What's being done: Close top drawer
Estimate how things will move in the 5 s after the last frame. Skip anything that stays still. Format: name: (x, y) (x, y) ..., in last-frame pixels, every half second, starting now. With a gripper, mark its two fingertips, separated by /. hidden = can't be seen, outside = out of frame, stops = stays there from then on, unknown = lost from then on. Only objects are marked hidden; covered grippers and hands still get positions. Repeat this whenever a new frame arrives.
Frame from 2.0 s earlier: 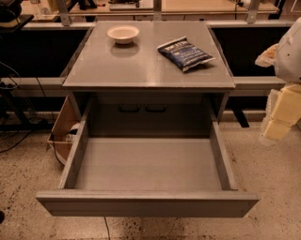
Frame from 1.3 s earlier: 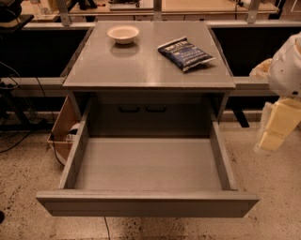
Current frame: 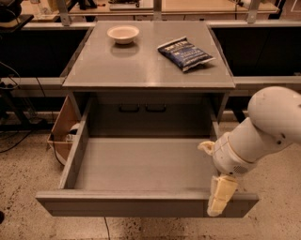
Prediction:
grey top drawer: (148, 158) (148, 158) (148, 155) (148, 150) (148, 146) (148, 143) (148, 140) stops
robot gripper: (198, 147)/(212, 214) (188, 151)/(198, 214) (181, 159)/(187, 206) (175, 169)/(177, 193) (163, 161)/(165, 184) (149, 143)/(152, 176) (135, 126)/(138, 169) (129, 126)/(132, 165) (130, 126)/(132, 166) (133, 118)/(136, 172) (136, 119)/(140, 177)

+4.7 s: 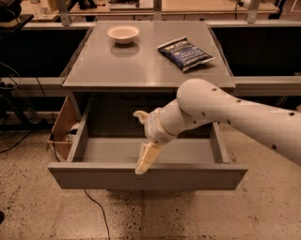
grey top drawer: (148, 140) (148, 140) (148, 140) (148, 139) (148, 131) (148, 125) stops
robot gripper: (134, 114)/(138, 173) (137, 121)/(141, 179) (134, 128)/(138, 179) (127, 135)/(131, 174) (124, 139)/(125, 157) (123, 139)/(123, 143) (136, 139)/(136, 144) (149, 139)/(149, 144) (152, 140)/(151, 144) stops

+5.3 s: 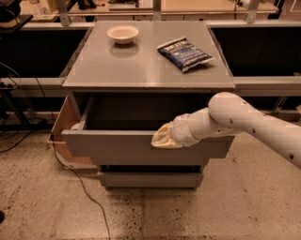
robot gripper: (152, 140)/(152, 144) (155, 139)/(154, 143) (161, 135)/(161, 139) (165, 131)/(165, 135) (164, 128)/(164, 132) (163, 126)/(163, 130) (163, 126)/(163, 130) (160, 127)/(160, 133) (160, 126)/(161, 140) (161, 128)/(162, 143) (167, 136)/(166, 140)

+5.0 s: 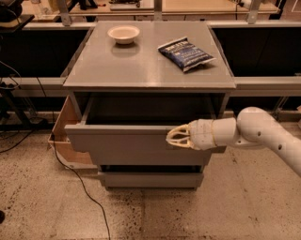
grey top drawer: (148, 119) (148, 118) (148, 117) (148, 115) (149, 113) (149, 113) (150, 112) (149, 111) stops
robot gripper: (167, 136)/(166, 140) (164, 137)/(163, 141) (159, 136)/(158, 139) (153, 133)/(152, 136) (147, 129)/(146, 133) (145, 129)/(144, 132) (141, 127)/(140, 130) (136, 125)/(135, 128) (133, 122)/(133, 125) (146, 122)/(145, 125) (166, 124)/(166, 127)

